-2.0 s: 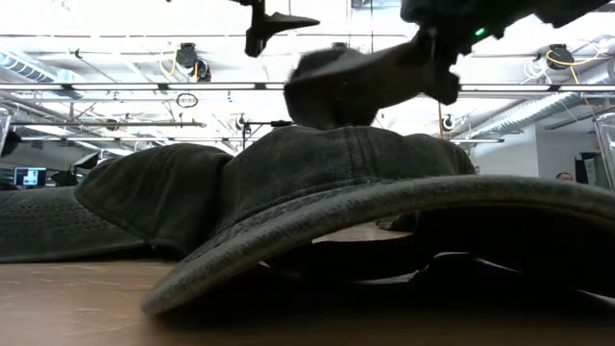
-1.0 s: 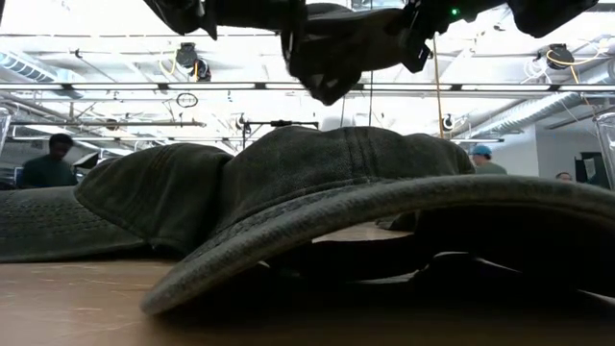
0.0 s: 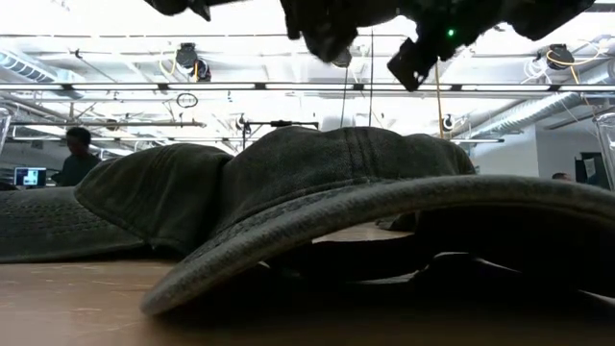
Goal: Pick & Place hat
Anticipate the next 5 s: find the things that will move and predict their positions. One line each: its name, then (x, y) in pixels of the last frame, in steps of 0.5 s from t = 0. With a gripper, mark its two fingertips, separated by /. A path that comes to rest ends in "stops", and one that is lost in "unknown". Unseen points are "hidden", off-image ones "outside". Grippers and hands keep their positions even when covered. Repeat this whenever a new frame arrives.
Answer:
dark gray baseball cap: (342, 12) (388, 20) (434, 29) (413, 6) (413, 8) (414, 5) (415, 2) (412, 9) (421, 8) hidden hidden
robot's right gripper: (401, 69)/(406, 63) (412, 87)/(416, 89) (487, 38)/(480, 57) outside outside/(499, 11) outside outside outside outside outside outside

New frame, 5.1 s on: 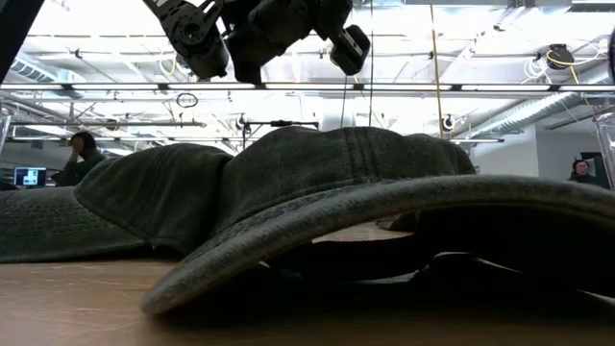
dark gray baseball cap: hidden hidden hidden (596, 45) (599, 40) (591, 47) (583, 60) (580, 70) stops
robot's left gripper: outside outside outside outside outside outside (378, 3)/outside stops

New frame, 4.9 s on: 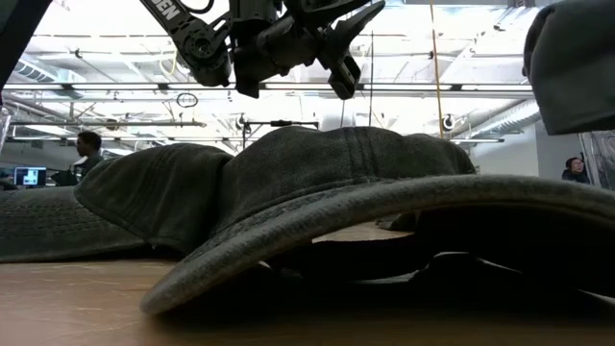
dark gray baseball cap: (580, 65) (580, 64) (584, 61) (584, 61) (584, 62) (588, 63) (603, 48) hidden hidden hidden hidden
robot's left gripper: (379, 3)/outside (379, 3)/outside (379, 4)/outside (382, 18)/(377, 8) (383, 24)/(378, 12) (383, 21)/(378, 9) (383, 21)/(378, 9) (382, 26)/(378, 15) (381, 34)/(377, 23) stops
robot's right gripper: outside outside outside outside outside/(606, 63) outside outside outside outside outside outside

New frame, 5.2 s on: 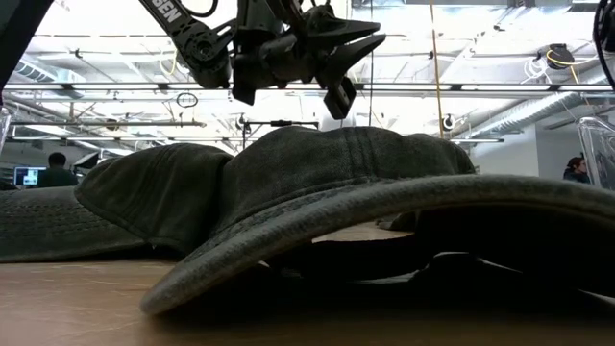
robot's left gripper: (381, 36)/(376, 26) (384, 39)/(380, 28) (384, 44)/(381, 33) (384, 46)/(380, 35) (384, 47)/(380, 36) (384, 47)/(380, 36) (384, 47)/(380, 36) (383, 63)/(380, 53) (389, 87)/(390, 79) stops
robot's right gripper: outside outside outside outside outside outside outside outside (478, 4)/(478, 4) (457, 90)/(457, 91) (469, 137)/(473, 144)

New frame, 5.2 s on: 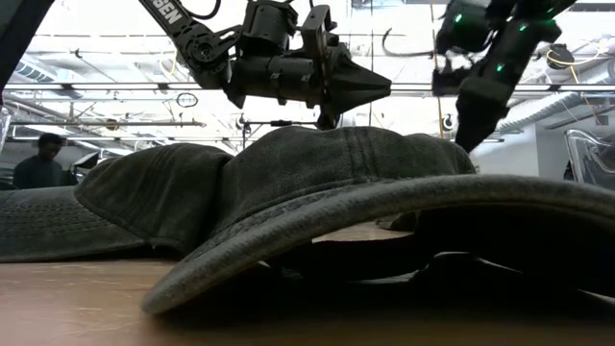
dark gray baseball cap: (430, 208) (432, 206) (433, 205) (442, 186) (430, 108) (419, 77) (419, 59) (424, 60) (424, 61) (418, 66) (413, 73)
robot's left gripper: (389, 90)/(389, 82) (388, 93)/(388, 85) (387, 100)/(387, 92) (387, 100)/(387, 93) (390, 84)/(390, 75) (383, 65)/(383, 55) (365, 137)/(372, 114) (371, 102)/(372, 55) (368, 101)/(367, 55) (373, 70)/(365, 24) (372, 70)/(364, 25)
robot's right gripper: (457, 156)/(459, 160) (447, 194)/(448, 196) (455, 219)/(455, 218) (440, 172)/(440, 172) (429, 93)/(429, 93) (418, 64)/(418, 64) (428, 42)/(428, 42) (430, 45)/(430, 45) (430, 44)/(430, 44) (425, 53)/(425, 53) (423, 54)/(423, 54)

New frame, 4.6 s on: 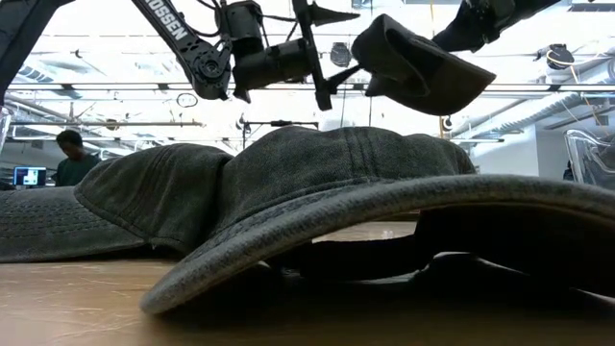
dark gray baseball cap: (417, 66) (412, 75) (404, 59) (410, 58) (417, 65) (417, 65) (418, 67) (417, 73) (408, 67) (352, 54) (211, 39)
robot's left gripper: (371, 61)/(361, 16) (374, 70)/(366, 24) outside (399, 51)/outside (387, 63)/(386, 15) (390, 60)/(389, 11) (394, 65)/(397, 15) (385, 71)/(388, 30) (389, 27)/(389, 25) (360, 2)/(360, 0) outside
robot's right gripper: (424, 54)/(424, 54) (421, 56)/(421, 56) (409, 63)/(409, 63) (413, 50)/(413, 50) (415, 46)/(415, 46) (416, 45)/(416, 45) (416, 45)/(416, 45) (418, 55)/(418, 55) (418, 53)/(418, 53) (425, 8)/(419, 20) (442, 2)/(428, 31)

